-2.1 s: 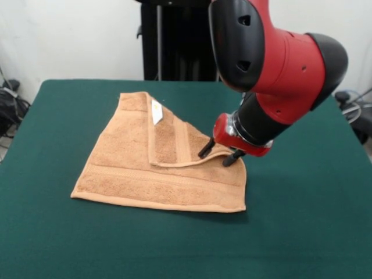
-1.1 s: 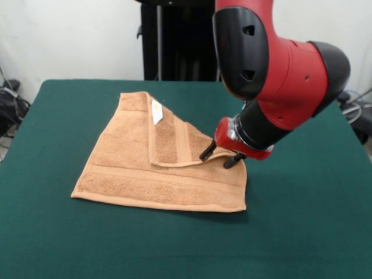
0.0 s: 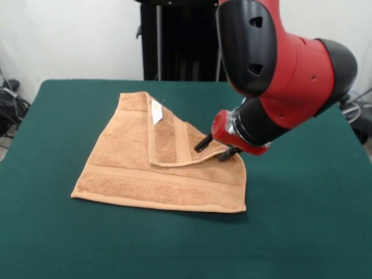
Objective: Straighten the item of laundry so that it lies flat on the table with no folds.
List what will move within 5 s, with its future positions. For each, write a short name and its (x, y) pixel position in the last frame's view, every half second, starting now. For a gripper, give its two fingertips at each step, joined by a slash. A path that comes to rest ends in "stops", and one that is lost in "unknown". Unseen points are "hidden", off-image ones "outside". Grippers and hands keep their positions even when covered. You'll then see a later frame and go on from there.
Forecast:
gripper: (219, 159)/(202, 154) (211, 159)/(209, 159) (210, 159)/(210, 159) (210, 159)/(210, 159) (211, 152)/(211, 152) (215, 93)/(215, 93) (217, 41)/(217, 41) (217, 59)/(217, 59) (222, 90)/(222, 90) (230, 95)/(213, 87) (230, 95)/(212, 88)

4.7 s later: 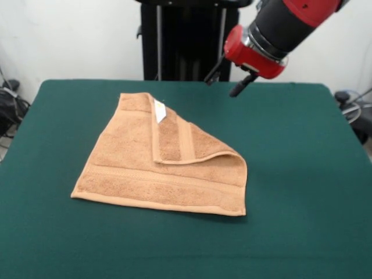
gripper: (230, 95)/(213, 87) (230, 97)/(212, 90) (229, 112)/(212, 105) (228, 126)/(211, 120) (221, 129)/(204, 124) (226, 140)/(209, 135) (232, 140)/(213, 134) (234, 141)/(215, 135) (235, 152)/(216, 147) (234, 156)/(216, 151) (233, 156)/(215, 152)

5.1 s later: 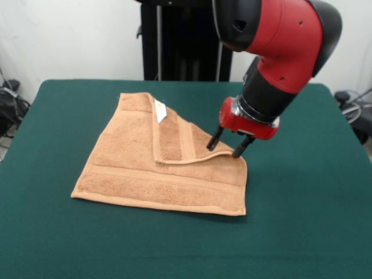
gripper: (233, 156)/(215, 152) (233, 157)/(215, 152) (237, 163)/(218, 159) (234, 172)/(215, 167) (223, 184)/(205, 179) (220, 176)/(202, 171) (212, 164)/(194, 158) (203, 165)/(185, 159) (207, 173)/(188, 167) (209, 174)/(190, 168) (210, 169)/(191, 163)

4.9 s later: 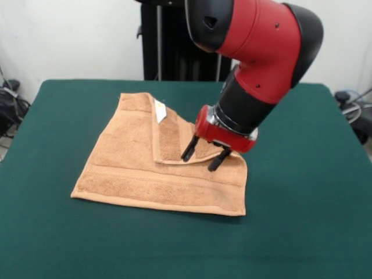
gripper: (209, 170)/(190, 163) (211, 169)/(191, 162) (221, 177)/(202, 171) (230, 172)/(210, 167) (222, 157)/(203, 151) stops

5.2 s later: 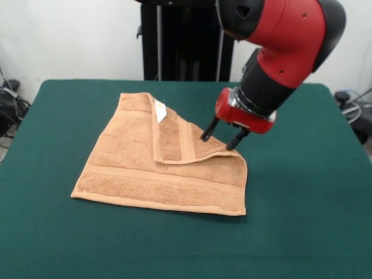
gripper: (226, 149)/(208, 144) (235, 145)/(217, 139) (232, 150)/(215, 145) (229, 158)/(212, 153) (229, 158)/(212, 154) (232, 163)/(215, 158) (235, 168)/(218, 163) (233, 169)/(216, 164) (233, 169)/(216, 164) (232, 167)/(215, 162) (232, 166)/(215, 161)

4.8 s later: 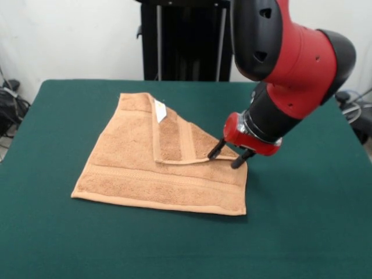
gripper: (232, 167)/(215, 162) (232, 166)/(215, 161) (231, 166)/(215, 160) (228, 160)/(212, 155) (228, 161)/(212, 155) (228, 162)/(212, 156) (228, 162)/(212, 156) (228, 162)/(212, 156) (228, 162)/(212, 156) (228, 162)/(212, 156) (219, 160)/(219, 160)

